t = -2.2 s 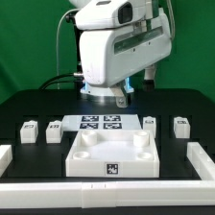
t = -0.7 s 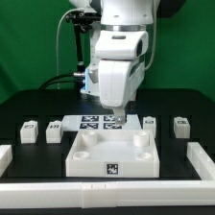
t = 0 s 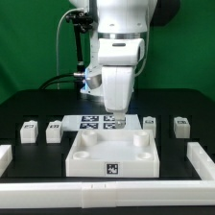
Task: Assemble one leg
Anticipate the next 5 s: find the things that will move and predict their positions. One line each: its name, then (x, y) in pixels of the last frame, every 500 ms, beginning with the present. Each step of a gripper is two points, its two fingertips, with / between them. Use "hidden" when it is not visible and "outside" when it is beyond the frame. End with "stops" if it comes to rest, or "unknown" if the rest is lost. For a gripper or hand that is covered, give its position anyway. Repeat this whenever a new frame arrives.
white square tabletop: (113, 153) (113, 153) (113, 153) (113, 153) (117, 155) (122, 157) (140, 163) (151, 166) stops
gripper: (120, 126)/(122, 115) (111, 139)/(113, 126) (112, 141)/(114, 128) (112, 137)/(113, 133) (112, 136)/(113, 134) (113, 136)/(113, 135) (133, 144)/(133, 143) (142, 145)/(141, 144) (142, 150)/(140, 140) (142, 152)/(139, 138) (141, 141)/(142, 128)

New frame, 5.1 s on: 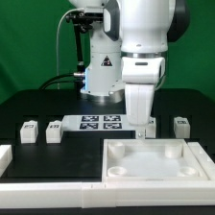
white table leg with tags: (182, 127) (182, 127) (182, 127) (182, 127) (182, 127) (182, 127) (182, 127) (182, 128) (182, 128) (183, 119) (186, 113)
gripper: (142, 136)/(145, 124) (139, 136)/(150, 125) (142, 128)/(167, 122) (168, 119)/(197, 116) (170, 117)/(199, 115) (164, 119)/(191, 117) (169, 121)/(197, 119) (171, 125)/(193, 124) (176, 125)/(188, 124) (176, 123)/(188, 122) (178, 105)/(191, 104)

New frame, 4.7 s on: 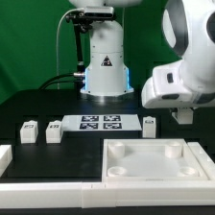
white table leg with tags: (183, 114) (189, 112) (186, 109) (186, 102) (192, 114) (199, 131) (200, 133) (202, 135) (197, 139) (193, 143) (189, 146)
gripper: (176, 110)/(188, 110) (179, 107)/(192, 106) (176, 106)/(190, 105) (176, 100)/(191, 98) (180, 108)/(195, 106) (189, 131)/(204, 128) (188, 131)/(204, 129) (192, 133)/(209, 131) (183, 138)/(200, 136) (179, 141)/(196, 139) (179, 145)/(196, 143)

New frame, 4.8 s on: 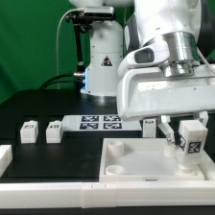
white table leg with tags: (190, 145) (188, 147) (185, 149) stops
gripper: (178, 143)/(194, 141) (177, 148)/(194, 146) (172, 151)/(188, 149) (163, 153)/(196, 149) (161, 153)/(197, 149) (160, 147)/(197, 142) (161, 146)/(199, 141) (161, 146)/(199, 141) (162, 147)/(199, 140) (163, 145)/(199, 139) (163, 141)/(202, 135)

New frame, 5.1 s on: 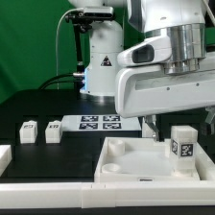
white square tabletop: (147, 165) (148, 165) (148, 165) (151, 166) (155, 167) stops
white table leg with tags: (183, 150) (183, 150) (183, 150) (183, 150) (188, 150) (192, 151) (192, 152) (193, 152) (193, 152) (193, 152) (192, 152)
gripper: (164, 141)/(203, 134) (166, 142)/(198, 137) (173, 141)/(191, 139) (173, 141)/(192, 140) (185, 139)/(198, 140) (181, 139)/(205, 141) (173, 142)/(213, 138) (176, 144)/(211, 137) (178, 144)/(202, 138) (183, 143)/(197, 139) (181, 142)/(199, 140)

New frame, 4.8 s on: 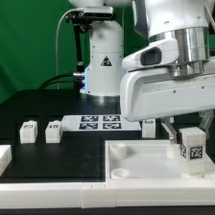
white square tabletop: (156, 168) (154, 167) (153, 166) (152, 166) (152, 166) (151, 166) (150, 165) (150, 165) (155, 166) (155, 166) (152, 163)
white table leg with tags: (192, 152) (191, 152) (189, 151) (189, 151) (189, 151) (189, 151) (188, 151) (186, 151) (187, 151) (190, 151) (191, 150)
gripper: (181, 143)/(198, 140) (180, 141)/(199, 140) (187, 139)/(200, 141) (182, 139)/(208, 141) (174, 142)/outside (167, 145)/(204, 138) (176, 143)/(196, 140) (177, 143)/(195, 140) (178, 142)/(195, 142) (186, 140)/(194, 143) (180, 139)/(201, 143)

